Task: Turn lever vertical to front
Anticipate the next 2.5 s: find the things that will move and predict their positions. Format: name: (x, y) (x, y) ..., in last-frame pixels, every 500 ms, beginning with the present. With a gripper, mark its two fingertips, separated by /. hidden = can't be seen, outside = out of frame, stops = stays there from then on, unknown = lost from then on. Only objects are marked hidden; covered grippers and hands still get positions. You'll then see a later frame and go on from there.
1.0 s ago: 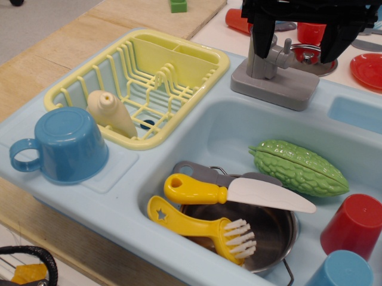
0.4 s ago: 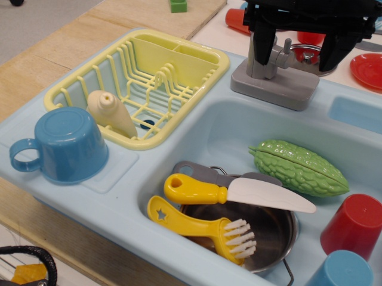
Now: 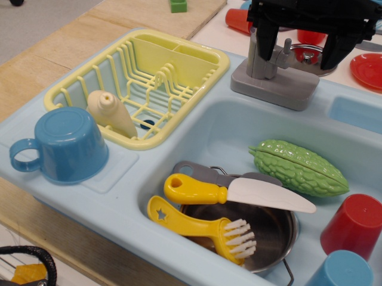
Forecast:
black robot gripper: (266, 60)/(326, 69) (275, 55)/(318, 63) (279, 54)/(295, 57) (277, 59)/(289, 61) (272, 67)/(285, 69) (244, 125)/(255, 126)

